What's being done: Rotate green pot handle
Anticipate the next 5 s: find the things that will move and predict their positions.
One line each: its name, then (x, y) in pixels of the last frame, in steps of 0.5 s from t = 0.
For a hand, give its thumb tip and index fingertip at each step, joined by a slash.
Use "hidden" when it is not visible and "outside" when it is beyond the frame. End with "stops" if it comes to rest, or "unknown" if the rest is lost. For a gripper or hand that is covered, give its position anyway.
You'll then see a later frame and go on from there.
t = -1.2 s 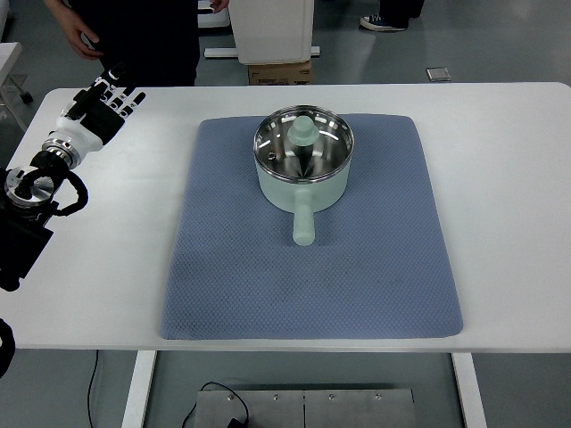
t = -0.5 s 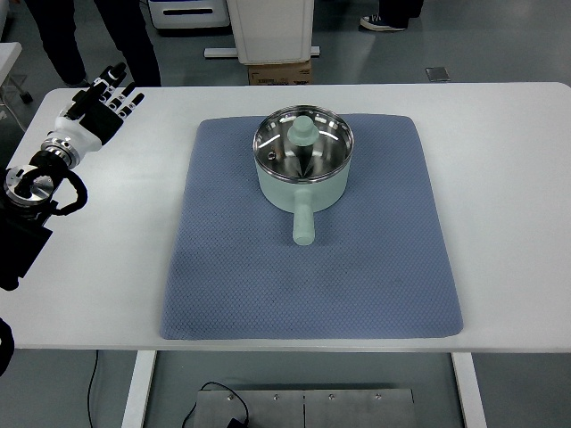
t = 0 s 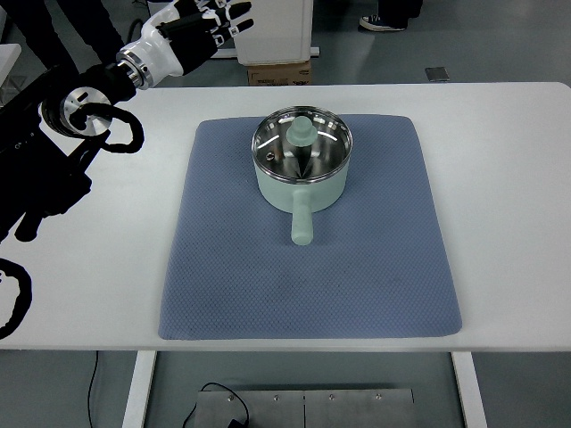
green pot with lid and handle: (303, 165) (303, 165) (303, 165) (303, 165) (302, 165) (299, 165) (296, 165) (293, 164) stops
black and white robot hand: (202, 3)/(230, 0) (362, 121)/(386, 65) (376, 230)/(425, 165) (336, 256)/(389, 197) (308, 266)/(361, 211) (284, 273)/(338, 221) (261, 268)/(315, 217) (236, 259)/(290, 209) (214, 253)/(265, 203) (196, 230)/(241, 180) (185, 218)/(227, 168)

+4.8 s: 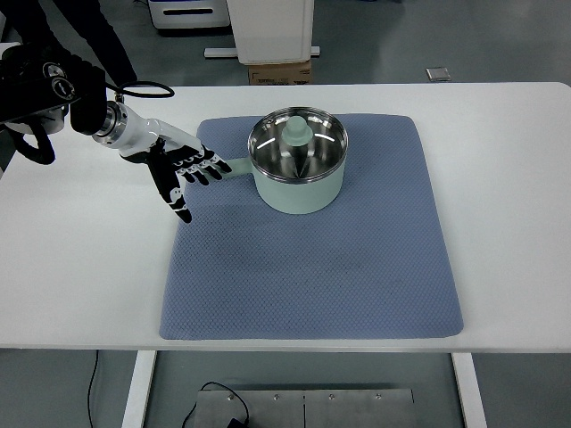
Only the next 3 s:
black and white robot hand: (189, 221)/(231, 171) (178, 214)/(220, 162) (186, 212)/(231, 159) (246, 171)/(289, 110) (310, 35)/(330, 1) outside (79, 31)/(90, 20)

